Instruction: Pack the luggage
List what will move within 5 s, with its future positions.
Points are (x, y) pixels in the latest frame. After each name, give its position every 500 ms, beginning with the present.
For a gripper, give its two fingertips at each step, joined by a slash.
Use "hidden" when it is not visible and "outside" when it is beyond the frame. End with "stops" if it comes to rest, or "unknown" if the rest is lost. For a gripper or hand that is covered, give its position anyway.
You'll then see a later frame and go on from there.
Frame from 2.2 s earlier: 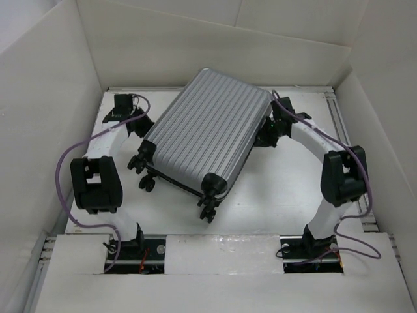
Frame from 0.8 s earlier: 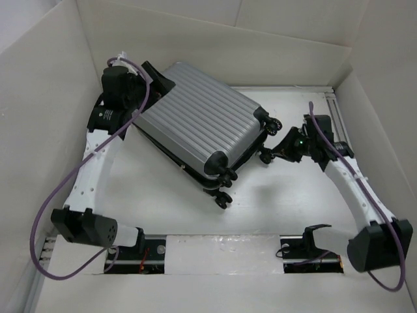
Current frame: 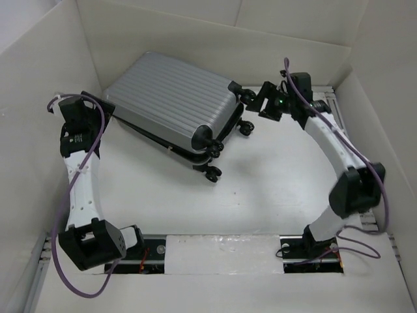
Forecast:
silver hard-shell suitcase: (174, 109) (174, 109) (174, 108) (174, 108) (174, 108) (174, 109) (174, 109) (178, 108) (190, 105) (207, 101) (211, 100)
robot's left gripper: (101, 125)/(112, 104) (109, 125)/(114, 114) (142, 135)/(147, 128) (139, 130)/(143, 125) (119, 130)/(130, 116) (122, 127)/(132, 109) (117, 122)/(126, 103) (109, 113)/(119, 93) (107, 116)/(117, 96) (118, 119)/(130, 101) (129, 92)/(143, 76)
robot's right gripper: (246, 108)/(258, 114) (186, 164)/(187, 164) (161, 150)/(171, 153) (160, 136)/(166, 141) (195, 163)/(196, 164) (217, 140)/(237, 145) (209, 155)/(228, 149) (205, 153)/(214, 148) (242, 138)/(254, 136) (268, 120)/(287, 125) (296, 100)/(299, 103)

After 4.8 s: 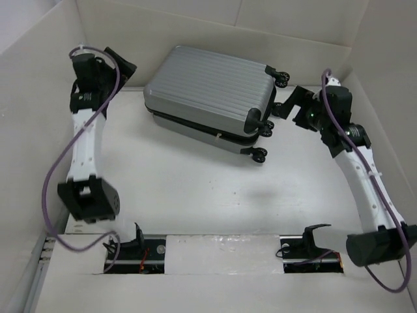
silver hard-shell suitcase: (211, 100) (211, 100) (209, 102) (205, 111) (198, 122) stops
robot's left gripper: (120, 84)/(135, 66) (138, 92)/(147, 76) (151, 100)/(156, 85) (139, 111)/(145, 94) (124, 126)/(139, 109) (172, 95)/(189, 86) (218, 101)/(237, 96) (212, 112)/(231, 109) (210, 113)/(228, 111) (206, 110)/(224, 108) (206, 113)/(223, 111)
robot's right gripper: (280, 108)/(300, 116) (274, 116)/(274, 116) (261, 119)/(261, 119) (263, 131)/(263, 131) (258, 132)/(278, 135) (236, 156)/(236, 156) (211, 175)/(220, 175) (210, 181)/(216, 181) (208, 173)/(217, 175) (211, 166)/(219, 167) (210, 165)/(216, 166)

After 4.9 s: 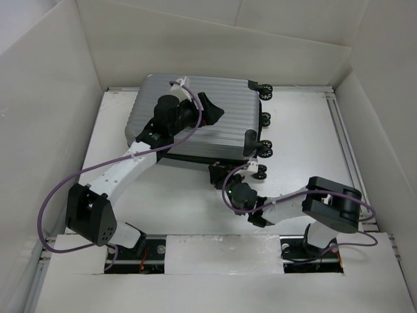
silver hard-shell suitcase: (196, 124) (196, 124) (196, 124) (197, 124) (204, 126) (214, 130) (214, 132) (214, 132) (214, 132) (214, 133) (219, 133)
robot's left gripper: (206, 112)/(224, 111) (206, 114)/(223, 112) (206, 113)/(223, 112) (203, 115)/(220, 113) (200, 118)/(217, 117) (199, 119)/(215, 118) (185, 124)/(203, 121) (197, 132)/(215, 131) (145, 128)/(163, 114) (139, 131)/(145, 118) (156, 162)/(160, 155)
robot's right gripper: (210, 165)/(215, 166) (211, 165)/(218, 167) (212, 163)/(215, 164) (214, 164)/(214, 164) (229, 170)/(229, 170) (251, 174)/(251, 174) (208, 183)/(208, 183) (244, 192)/(246, 192) (274, 151)/(286, 159) (298, 122)/(300, 123) (251, 85)/(252, 85)

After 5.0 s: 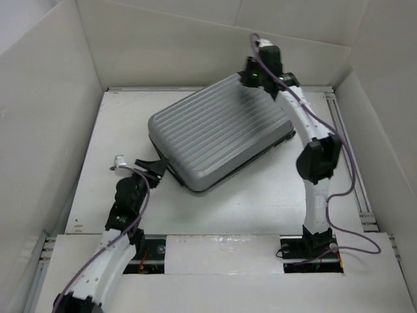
silver hard-shell suitcase: (220, 132) (235, 126) (235, 126) (231, 126) (216, 126) (211, 127) (210, 127) stops
robot's left gripper: (161, 165)/(166, 159) (156, 154)/(172, 142) (146, 110)/(162, 95) (176, 132)/(186, 120) (162, 153)/(169, 140) (148, 157)/(161, 149) (150, 172)/(163, 163) (155, 174)/(167, 165) (158, 176)/(170, 166) (158, 175)/(170, 166) (154, 170)/(164, 161)
robot's right gripper: (238, 80)/(241, 81) (253, 96)/(271, 98) (304, 139)/(313, 149) (275, 138)/(281, 144) (253, 147)/(261, 152) (251, 169)/(258, 171) (251, 185)/(252, 185) (250, 177)/(256, 176) (244, 177)/(249, 174) (244, 173)/(247, 171) (242, 171)/(242, 171)

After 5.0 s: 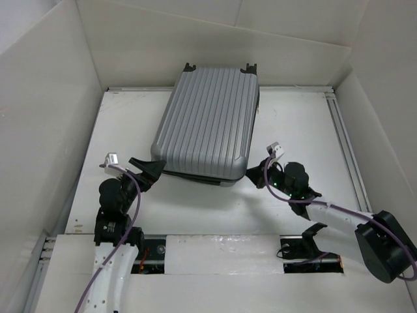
silver hard-shell suitcase: (207, 126) (207, 127) (203, 126) (204, 125) (204, 125) (209, 125) (221, 125) (220, 125) (220, 124) stops
robot's left gripper: (154, 170)/(164, 160) (162, 176)/(171, 172) (154, 151)/(166, 146) (156, 97)/(170, 90) (214, 99)/(230, 95) (170, 158)/(183, 154) (185, 174)/(195, 171) (202, 185)/(215, 184) (212, 179)/(220, 177) (223, 181)/(226, 181) (221, 183)/(227, 182)
robot's right gripper: (243, 171)/(243, 171) (241, 173)/(247, 169) (232, 173)/(233, 172) (231, 172)/(231, 172) (238, 169)/(238, 169) (247, 168)/(247, 168) (262, 166)/(262, 166) (261, 168)/(261, 168) (256, 173)/(256, 173) (241, 184)/(241, 184) (226, 181)/(227, 181)

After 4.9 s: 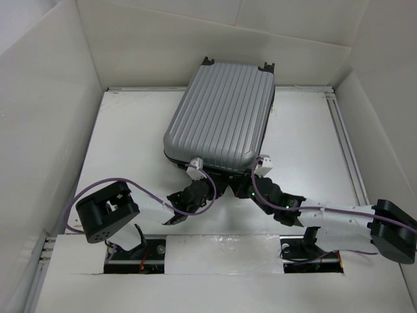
silver hard-shell suitcase: (221, 121) (220, 122) (220, 122) (221, 122) (211, 122) (201, 122) (200, 123) (200, 123) (200, 123) (200, 122) (204, 123)
robot's left gripper: (224, 182)/(227, 181) (191, 181)/(204, 176) (170, 100)/(191, 87) (158, 123)/(168, 112) (161, 149)/(168, 138) (159, 162)/(167, 152) (155, 164)/(162, 156) (161, 170)/(168, 163) (162, 168)/(169, 162) (164, 168)/(168, 164) (171, 172)/(174, 170)
robot's right gripper: (227, 181)/(227, 181) (209, 182)/(225, 181) (245, 137)/(248, 137) (277, 122)/(282, 125) (248, 125)/(251, 126) (243, 106)/(257, 109) (265, 144)/(265, 144) (250, 169)/(256, 167) (244, 159)/(249, 158) (249, 156)/(249, 156) (248, 163)/(248, 163)

